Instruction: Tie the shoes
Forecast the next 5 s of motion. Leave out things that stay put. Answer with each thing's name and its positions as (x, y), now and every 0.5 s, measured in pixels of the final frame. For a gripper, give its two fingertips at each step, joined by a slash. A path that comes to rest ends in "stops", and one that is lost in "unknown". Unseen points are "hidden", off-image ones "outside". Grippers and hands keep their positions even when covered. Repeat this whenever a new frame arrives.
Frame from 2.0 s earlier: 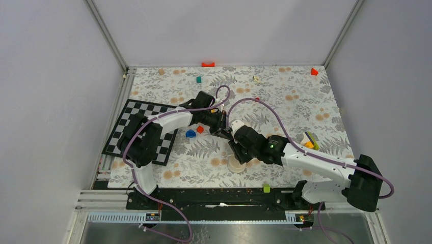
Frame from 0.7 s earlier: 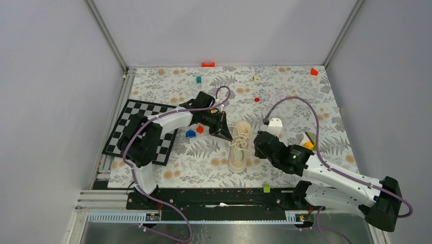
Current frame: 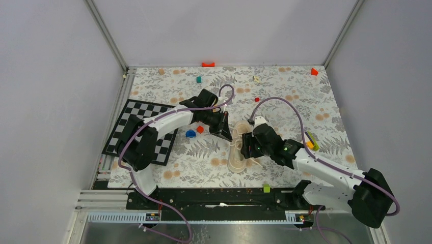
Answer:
robot's left gripper: (232, 140)/(232, 140) (232, 140)/(232, 140) (233, 138)/(233, 138) (233, 138)/(233, 138) (234, 139)/(234, 139) (237, 139)/(237, 139) (236, 137)/(236, 137) (236, 137)/(236, 137) (236, 137)/(236, 137) (237, 130)/(237, 130) (235, 131)/(235, 131)
robot's right gripper: (241, 151)/(251, 148) (239, 147)/(245, 145) (242, 149)/(244, 149) (245, 145)/(245, 145) (244, 140)/(244, 140) (242, 138)/(242, 138) (241, 140)/(244, 140) (242, 140)/(247, 139) (242, 141)/(251, 139) (241, 141)/(249, 141) (239, 141)/(243, 141)

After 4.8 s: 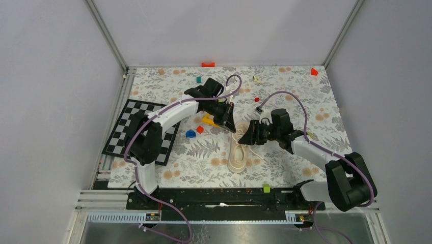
robot's left gripper: (235, 131)/(236, 131) (235, 131)/(235, 131) (235, 131)/(235, 131) (235, 131)/(235, 131) (235, 131)/(235, 131) (235, 131)/(236, 131) (235, 131)/(236, 131) (235, 132)/(236, 132) (231, 140)/(231, 140) stops
robot's right gripper: (239, 141)/(244, 141) (239, 142)/(244, 141) (241, 146)/(246, 143) (242, 142)/(248, 140) (242, 139)/(243, 139) (240, 147)/(241, 147) (238, 147)/(239, 147) (235, 152)/(237, 151) (234, 151)/(239, 148) stops

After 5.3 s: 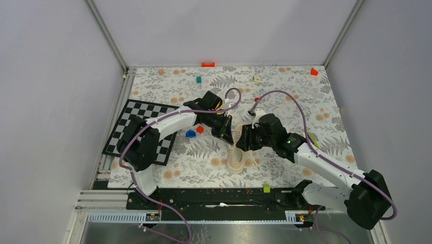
robot's right gripper: (236, 145)/(244, 143) (241, 141)/(243, 141) (239, 148)/(243, 146) (235, 150)/(239, 147) (235, 149)/(242, 144) (236, 145)/(243, 141) (238, 146)/(244, 143) (237, 150)/(242, 146) (237, 150)/(241, 147) (242, 141)/(242, 141) (251, 133)/(251, 133)

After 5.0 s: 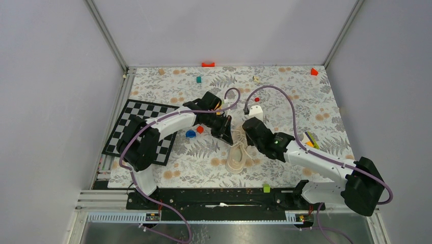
robot's left gripper: (233, 144)/(233, 144) (234, 143)/(234, 143) (233, 143)/(234, 143) (233, 144)/(233, 144) (233, 144)/(233, 144) (233, 144)/(233, 144) (233, 144)/(234, 144) (234, 141)/(234, 142) (231, 138)/(231, 138) (227, 135)/(227, 135) (236, 140)/(237, 141)
robot's right gripper: (250, 133)/(250, 133) (252, 122)/(252, 122) (254, 124)/(264, 123) (255, 134)/(264, 139) (250, 134)/(257, 140) (246, 135)/(250, 139) (256, 133)/(256, 133) (263, 118)/(263, 118) (272, 132)/(272, 132) (274, 131)/(274, 131) (249, 106)/(249, 106)

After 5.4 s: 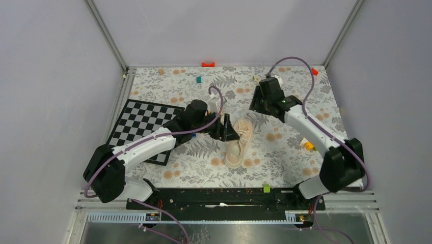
robot's left gripper: (231, 134)/(239, 137) (226, 115)/(235, 112) (230, 124)/(238, 121) (237, 121)/(237, 121) (233, 121)/(233, 121) (228, 121)/(229, 121) (228, 121)/(229, 121) (227, 121)/(228, 121) (222, 128)/(223, 128) stops
robot's right gripper: (251, 106)/(259, 109) (254, 125)/(264, 126) (256, 128)/(266, 129) (257, 130)/(267, 131) (240, 134)/(250, 131) (237, 135)/(244, 131) (236, 139)/(244, 134) (243, 135)/(243, 135) (267, 145)/(272, 147) (258, 138)/(267, 141) (255, 138)/(262, 141)

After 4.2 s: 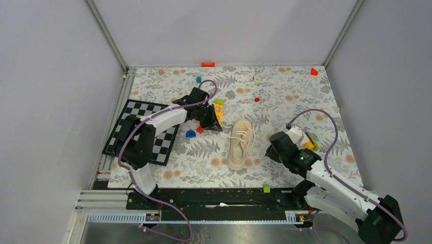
robot's left gripper: (221, 129)/(221, 129) (221, 129)/(221, 129) (221, 129)/(221, 129) (221, 129)/(221, 129) (216, 125)/(216, 125) (209, 131)/(210, 131) (206, 136)/(206, 136) (206, 129)/(206, 129) (205, 139)/(205, 139) (214, 132)/(214, 132) (213, 132)/(213, 132)
robot's right gripper: (268, 149)/(272, 152) (256, 137)/(264, 140) (253, 138)/(260, 140) (256, 139)/(256, 139) (272, 142)/(272, 142) (288, 143)/(288, 143) (289, 148)/(289, 148) (292, 142)/(292, 142) (290, 148)/(290, 148) (282, 141)/(292, 147) (235, 131)/(241, 129)

